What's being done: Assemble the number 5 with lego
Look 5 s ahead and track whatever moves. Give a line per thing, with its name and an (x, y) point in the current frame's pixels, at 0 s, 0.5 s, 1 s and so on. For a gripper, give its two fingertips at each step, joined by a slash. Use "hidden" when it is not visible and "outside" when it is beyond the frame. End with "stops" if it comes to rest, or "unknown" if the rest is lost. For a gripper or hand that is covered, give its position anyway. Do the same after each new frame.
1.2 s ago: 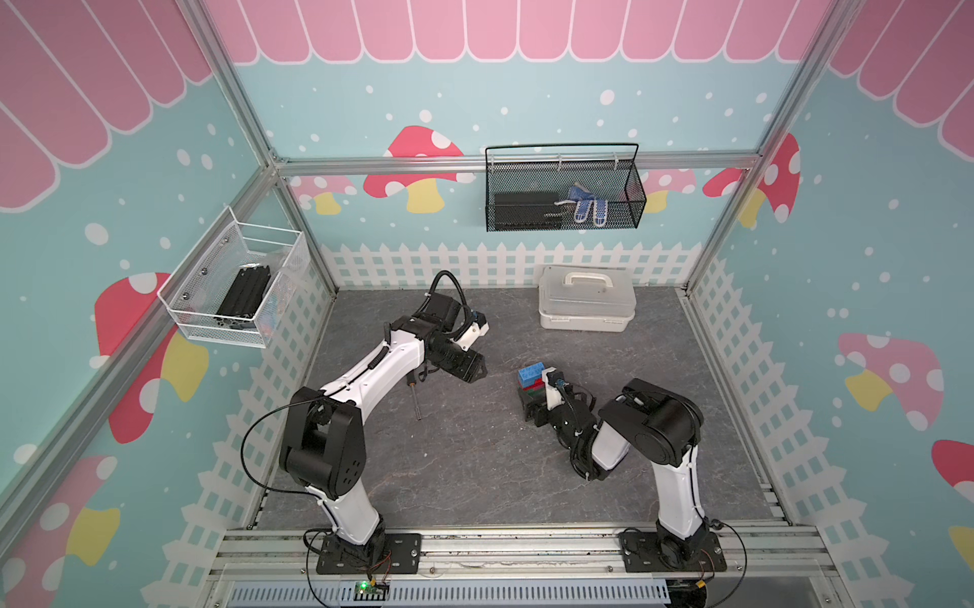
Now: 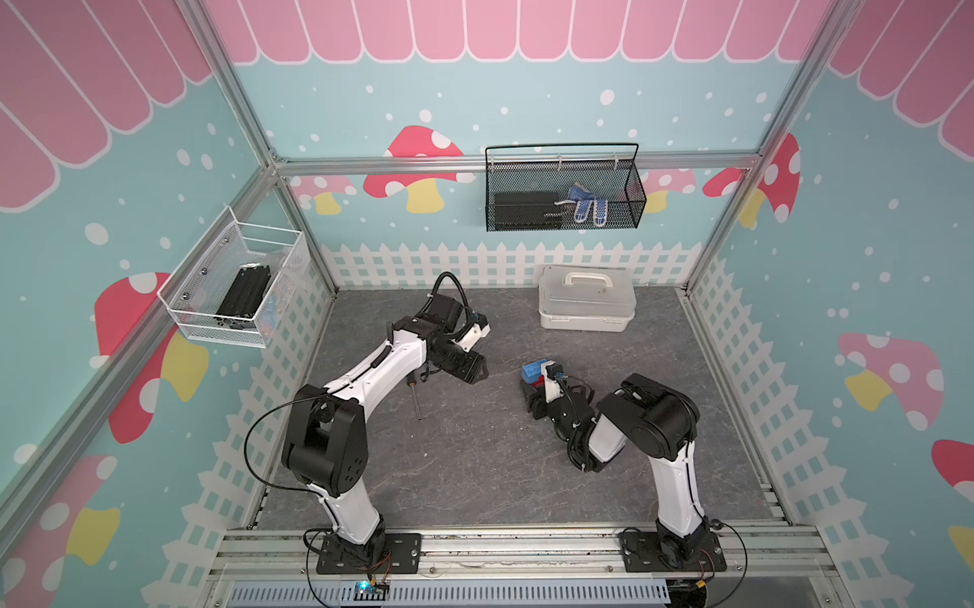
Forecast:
blue, red and green lego assembly: (537, 385) (543, 371) (558, 385) (577, 421) (576, 445) stops
left gripper: (475, 383)/(487, 372) (477, 384)/(489, 373) (480, 386)/(493, 375) (484, 389)/(498, 379) (485, 396)/(499, 385) (483, 397)/(497, 387) (481, 399)/(495, 389) (471, 396)/(486, 382) (439, 395)/(445, 367) (412, 400)/(409, 357) (411, 404)/(408, 357)
right gripper: (524, 389)/(551, 380) (533, 378)/(556, 371) (549, 392)/(571, 386) (568, 427)/(589, 422) (567, 448)/(589, 444) (563, 448)/(587, 443) (558, 443)/(582, 437) (573, 424)/(582, 411) (605, 404)/(604, 387) (629, 400)/(629, 383) (632, 409)/(633, 392)

